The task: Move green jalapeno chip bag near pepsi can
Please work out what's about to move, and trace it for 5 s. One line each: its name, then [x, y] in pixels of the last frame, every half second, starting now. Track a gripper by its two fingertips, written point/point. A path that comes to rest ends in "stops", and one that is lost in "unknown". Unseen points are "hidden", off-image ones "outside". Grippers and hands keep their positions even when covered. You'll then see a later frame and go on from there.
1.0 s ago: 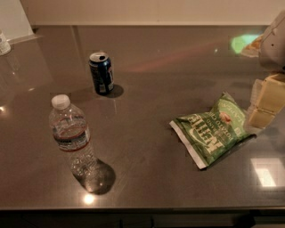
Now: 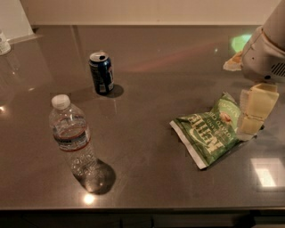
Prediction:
green chip bag: [215, 130] [215, 130] [215, 130] [215, 130] [215, 131] [213, 121] [203, 109] [189, 98] [171, 88] [156, 85] [142, 85]
robot gripper: [224, 67]/[243, 138] [214, 82]/[239, 150] [207, 95]/[236, 161] [206, 102]/[233, 160] [205, 114]/[223, 151] [205, 112]/[216, 136] [194, 101]/[202, 118] [179, 90]/[186, 103] [162, 81]/[168, 93] [148, 77]/[154, 89] [134, 76]/[141, 88]

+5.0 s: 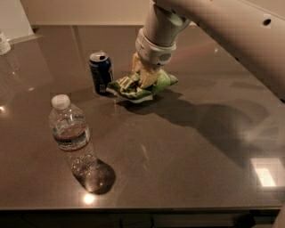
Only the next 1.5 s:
green chip bag: [142, 85] [136, 86] [133, 89] [133, 93]
robot gripper: [134, 76]/[141, 88] [129, 77]/[136, 89] [122, 71]/[139, 95] [115, 61]/[146, 103]

